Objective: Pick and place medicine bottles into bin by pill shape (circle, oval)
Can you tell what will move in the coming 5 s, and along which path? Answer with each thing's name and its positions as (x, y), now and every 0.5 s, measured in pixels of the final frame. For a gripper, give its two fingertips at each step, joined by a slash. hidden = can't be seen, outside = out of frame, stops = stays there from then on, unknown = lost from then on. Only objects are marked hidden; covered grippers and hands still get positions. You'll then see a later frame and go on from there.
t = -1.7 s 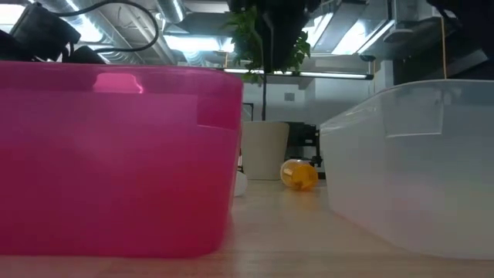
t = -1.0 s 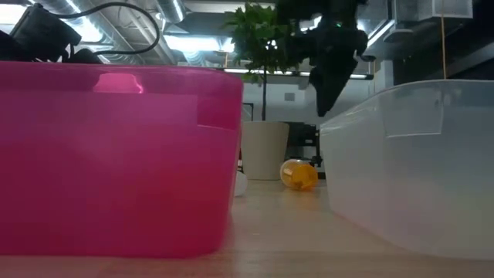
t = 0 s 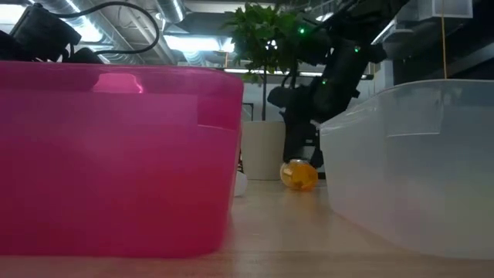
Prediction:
orange pill bottle: (299, 175) (306, 175) (272, 106) (228, 19) hidden hidden hidden hidden hidden hidden hidden
right gripper: (286, 164)/(316, 168) (294, 182)/(316, 178) (264, 117)/(283, 120) (225, 31)/(242, 46) (214, 20)/(227, 27) (210, 28)/(218, 22) (203, 41)/(214, 42) (196, 54)/(210, 62) (193, 75)/(211, 89) (211, 128)/(232, 140) (223, 158)/(244, 165)

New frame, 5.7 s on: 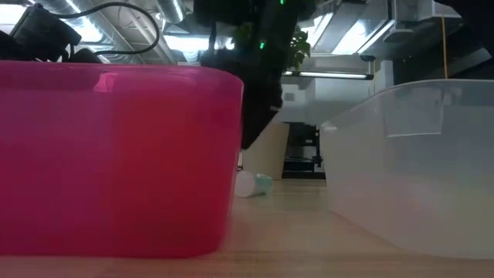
green pill bottle with white cap: (253, 184) (253, 184) (253, 184) (253, 184) (253, 184) (259, 183) (267, 157) (314, 97) (399, 57) (440, 41) hidden
right gripper: (230, 147)/(245, 149) (254, 147)/(274, 151) (249, 164)/(276, 172) (243, 177)/(275, 185) (245, 185)/(269, 194) (253, 186)/(270, 194) (262, 159)/(276, 166) (306, 99)/(325, 105) (386, 58)/(417, 64) (425, 46)/(469, 50) (410, 60)/(486, 53)

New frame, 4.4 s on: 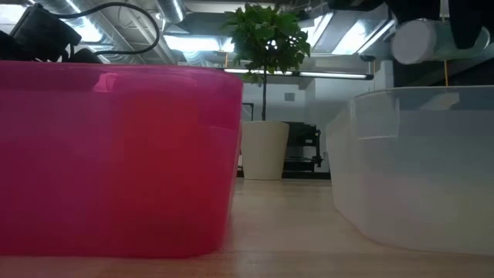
right gripper: (428, 43)/(465, 49) (409, 59)/(485, 51) (413, 63)/(489, 56) outside (401, 93)/(436, 99) (363, 124)/(386, 135) (343, 133)/(367, 147) (323, 143)/(347, 158) (323, 140)/(344, 155) (323, 139)/(342, 153) (292, 113)/(301, 120)

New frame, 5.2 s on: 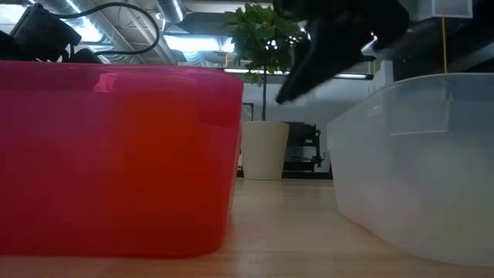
right gripper: (276, 100)/(280, 103) (255, 75)/(260, 78) (263, 24)/(267, 29) (284, 9)/(289, 13) (319, 14)/(324, 18) (346, 17)/(352, 19) (383, 58)/(392, 61) (411, 109)/(427, 112) (421, 135)/(443, 139) (425, 145)/(448, 149) (425, 140)/(448, 144)

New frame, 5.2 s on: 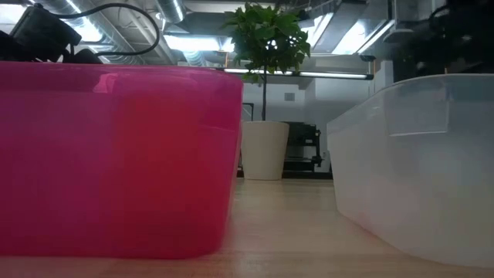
right gripper: (425, 135)/(448, 139) (436, 119)/(459, 122) (454, 124)/(475, 127) (465, 143)/(485, 147) (467, 151)/(486, 154) outside outside outside (446, 113)/(461, 113) (406, 100)/(417, 101) (393, 98)/(401, 99)

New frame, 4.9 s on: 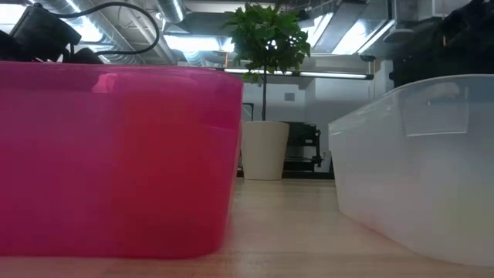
left gripper: (108, 104)/(113, 103) (108, 104)/(113, 103) (108, 104)/(113, 103) (109, 102)/(114, 100) (112, 90)/(117, 89) (112, 77)/(117, 75) (116, 61)/(120, 59) stops

